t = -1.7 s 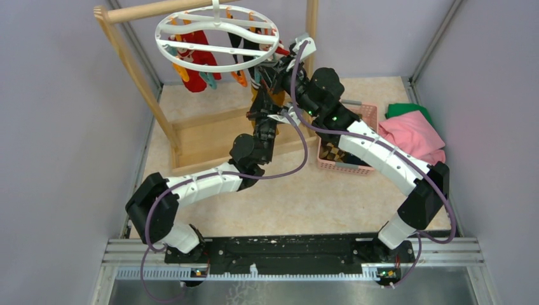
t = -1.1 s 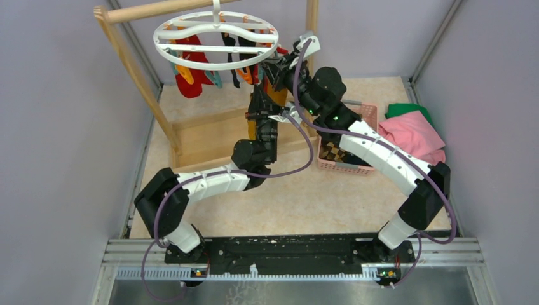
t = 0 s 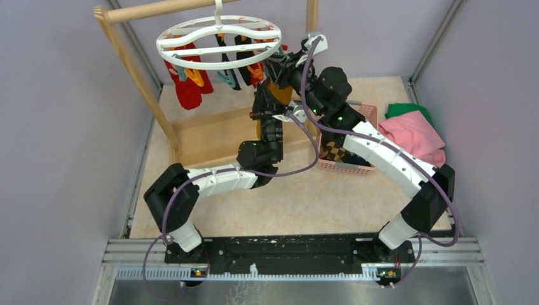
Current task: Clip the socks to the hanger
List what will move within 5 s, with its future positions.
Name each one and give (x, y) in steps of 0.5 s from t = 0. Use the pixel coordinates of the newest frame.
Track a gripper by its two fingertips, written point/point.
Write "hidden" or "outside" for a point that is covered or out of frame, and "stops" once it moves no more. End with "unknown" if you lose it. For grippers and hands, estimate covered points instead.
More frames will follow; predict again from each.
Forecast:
mustard sock with striped cuff: (269, 103) (273, 100) (270, 97) (266, 102) (264, 101) (258, 106) (257, 103) (253, 104) (254, 104) (260, 100) (267, 101)
robot's left gripper: (261, 82)/(261, 82) (269, 82)/(269, 82) (270, 84)/(288, 89) (275, 130)/(294, 147) (267, 162)/(281, 181) (257, 139)/(271, 154) (242, 111)/(256, 123) (246, 114)/(258, 126) (246, 114)/(258, 127) (245, 111)/(258, 124) (246, 102)/(258, 115)
robot's right gripper: (262, 59)/(268, 57) (265, 59)/(276, 55) (265, 66)/(281, 59) (275, 90)/(292, 78) (281, 118)/(295, 102) (273, 104)/(283, 86) (265, 94)/(273, 80) (260, 95)/(264, 89) (267, 83)/(268, 83) (273, 78)/(274, 77) (275, 79)/(286, 69)

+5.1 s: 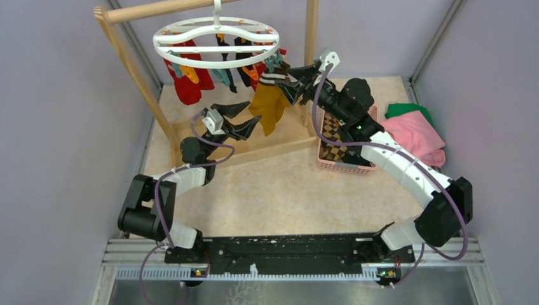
robot's left gripper: (249, 102)/(261, 115) (252, 88)/(264, 102) (252, 83)/(264, 98) (254, 73)/(266, 88) (258, 65)/(268, 78) (264, 60)/(270, 71) (268, 61)/(272, 69) (271, 63)/(272, 67) (272, 65)/(272, 65) (273, 70)/(273, 71) (273, 71)/(273, 71)
robot's right gripper: (276, 80)/(286, 70) (279, 80)/(285, 73) (283, 77)/(286, 74) (278, 82)/(284, 75) (279, 82)/(285, 75) (279, 82)/(285, 75) (279, 82)/(285, 75) (280, 81)/(286, 73) (284, 77)/(292, 66) (284, 72)/(293, 61) (282, 65)/(290, 51)

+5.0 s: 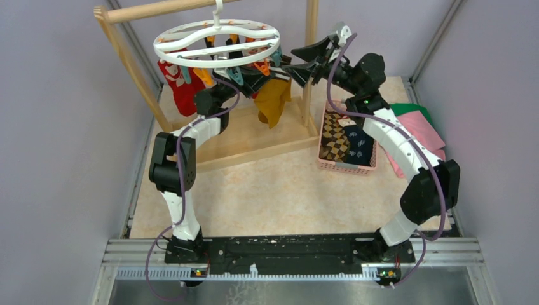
robot's left gripper: (273, 71)/(273, 71) (271, 71)/(271, 71) (270, 70)/(270, 70) (269, 71)/(269, 71) (269, 71)/(269, 71) (269, 71)/(269, 71) (268, 67)/(268, 67) (269, 68)/(269, 68) (268, 67)/(269, 68) (268, 79)/(270, 85) (264, 70)/(267, 78)
robot's right gripper: (282, 66)/(291, 52) (277, 71)/(280, 53) (276, 67)/(278, 48) (276, 65)/(278, 47) (275, 72)/(278, 55) (273, 67)/(275, 49) (268, 63)/(271, 47) (262, 61)/(265, 47) (264, 64)/(268, 49) (280, 79)/(288, 64) (282, 78)/(289, 65)

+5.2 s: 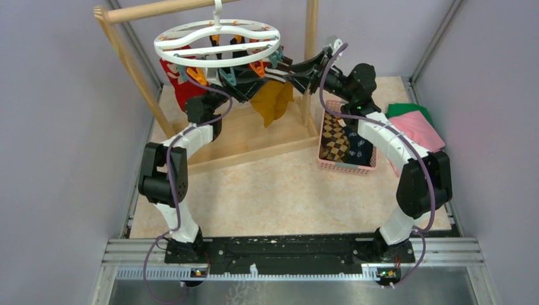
navy sock with red and white cuff: (355, 140) (355, 140) (355, 140) (355, 140) (355, 140) (355, 140) (355, 140) (358, 131) (355, 121) (333, 126) (304, 137)
robot's left gripper: (264, 70)/(267, 77) (247, 103)/(256, 113) (227, 132)/(242, 145) (238, 148)/(252, 155) (243, 169)/(253, 169) (248, 168)/(256, 167) (248, 167)/(256, 167) (249, 166)/(257, 166) (257, 161)/(262, 167) (274, 164)/(278, 171) (289, 169)/(288, 160)
robot's right gripper: (283, 75)/(288, 67) (298, 82)/(310, 73) (320, 98)/(342, 97) (342, 109)/(366, 119) (349, 126)/(365, 133) (353, 136)/(361, 140) (356, 136)/(359, 137) (362, 124)/(363, 124) (363, 114)/(364, 114) (339, 120)/(340, 120) (309, 136)/(309, 136)

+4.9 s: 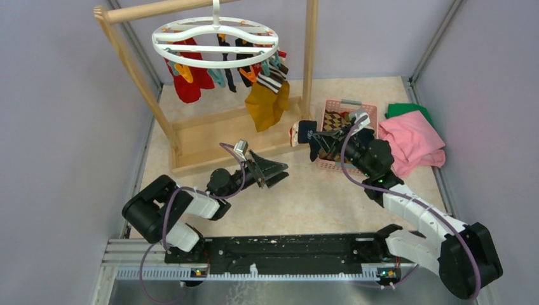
navy sock with red and white cuff: (307, 136) (296, 140) (296, 143) (292, 150) (277, 163) (279, 178) (279, 182) stops
robot's left gripper: (288, 172)/(287, 165) (294, 155)/(290, 143) (290, 145)/(288, 140) (287, 148)/(287, 148) (276, 170)/(276, 170) (276, 182)/(276, 182) (277, 186)/(277, 186) (275, 180)/(275, 180) (257, 158)/(269, 174) (268, 161)/(268, 162) (282, 158)/(282, 159)
robot's right gripper: (314, 133)/(315, 132) (302, 137)/(302, 137) (302, 143)/(303, 142) (302, 153)/(306, 150) (299, 169)/(311, 151) (288, 181)/(293, 159) (283, 186)/(284, 171) (282, 181)/(282, 180) (285, 167)/(285, 166) (283, 163)/(283, 163) (268, 167)/(268, 166)

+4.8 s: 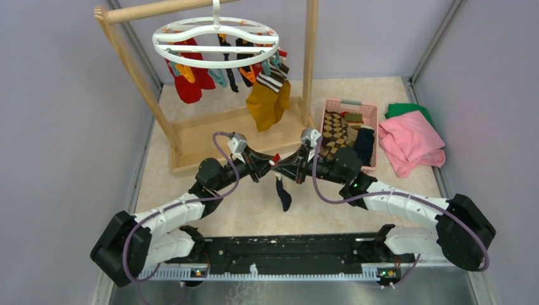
navy sock with red and white cuff: (282, 187) (281, 181) (281, 179) (283, 172) (283, 172) (284, 174) (285, 174) (285, 173) (286, 173) (281, 168) (276, 161)
robot's left gripper: (280, 159)/(280, 159) (277, 155)/(279, 157) (249, 145)/(263, 155) (238, 118)/(255, 129) (237, 87)/(258, 86) (236, 81)/(255, 80) (238, 72)/(257, 70) (239, 68)/(256, 65) (240, 66)/(253, 64) stops
robot's right gripper: (271, 166)/(272, 166) (270, 166)/(270, 165) (282, 164)/(282, 163) (284, 159)/(284, 158) (285, 157)/(285, 157) (286, 158)/(286, 157) (287, 158)/(287, 158) (287, 158)/(288, 157) (288, 159)/(289, 158) (289, 158)/(289, 158) (269, 128)/(270, 127)

